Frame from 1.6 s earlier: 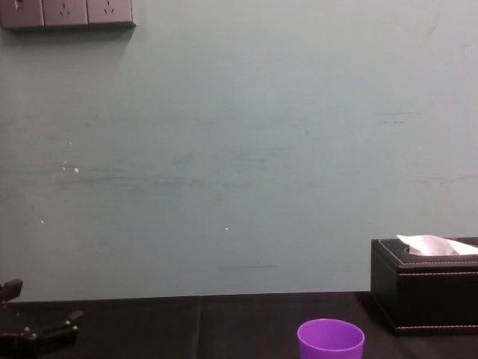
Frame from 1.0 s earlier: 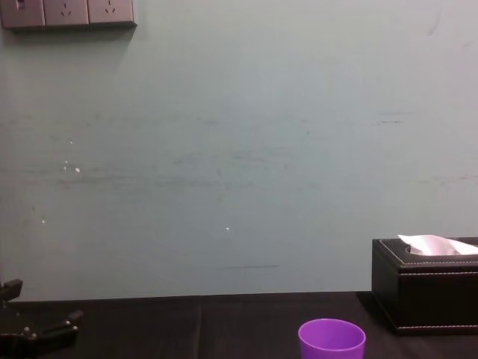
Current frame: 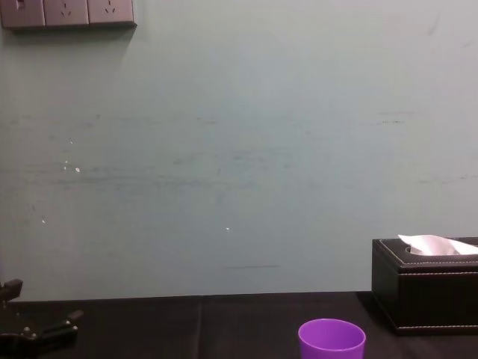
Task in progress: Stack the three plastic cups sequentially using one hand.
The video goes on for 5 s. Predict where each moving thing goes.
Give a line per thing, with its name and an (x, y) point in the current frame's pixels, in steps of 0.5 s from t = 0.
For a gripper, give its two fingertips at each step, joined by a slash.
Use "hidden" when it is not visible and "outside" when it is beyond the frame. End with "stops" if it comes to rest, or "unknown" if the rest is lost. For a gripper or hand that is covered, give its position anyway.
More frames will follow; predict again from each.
blue plastic cup: hidden (463, 357) (454, 301) (395, 271) (367, 269) (350, 272) (338, 278) (335, 288) (334, 295) (333, 304) (334, 317)
right gripper: outside outside (432, 279)/(475, 258) (367, 260)/(405, 242) (338, 259)/(372, 241) (321, 263)/(354, 244) (310, 269)/(341, 249) (307, 279)/(339, 257) (306, 286)/(338, 263) (305, 296)/(337, 272) (305, 308)/(336, 283)

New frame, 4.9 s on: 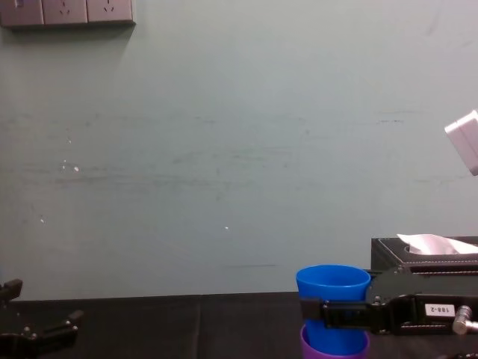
blue plastic cup: (334, 314) (333, 331) (332, 344) stops
right gripper: (305, 308)/(336, 283) (305, 309)/(336, 281) (307, 308)/(338, 276) (317, 296)/(346, 264) (354, 299)/(377, 266) (402, 316)/(415, 280) outside outside outside outside outside

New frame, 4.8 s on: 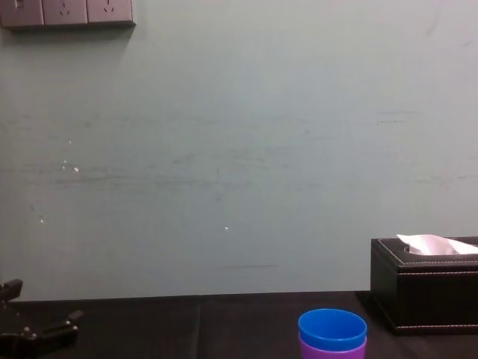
yellow-green plastic cup: hidden hidden hidden hidden hidden (351, 286) (347, 273) (342, 257) (337, 267) (336, 279) (335, 289)
right gripper: outside outside outside outside outside (337, 279)/(371, 256) (332, 265)/(364, 244) (325, 248)/(356, 230) (320, 259)/(350, 239) (318, 270)/(348, 250) (318, 281)/(348, 260)

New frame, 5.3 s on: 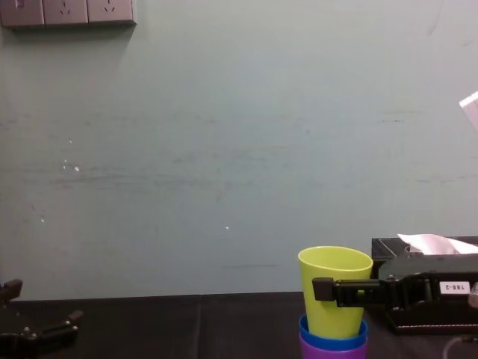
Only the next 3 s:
yellow-green plastic cup: (335, 295) (334, 314) (333, 333) stops
right gripper: (317, 289)/(347, 267) (317, 292)/(347, 269) (317, 296)/(347, 271) (317, 297)/(347, 271) (332, 274)/(363, 253) (403, 266)/(434, 245) (432, 289)/(464, 270)

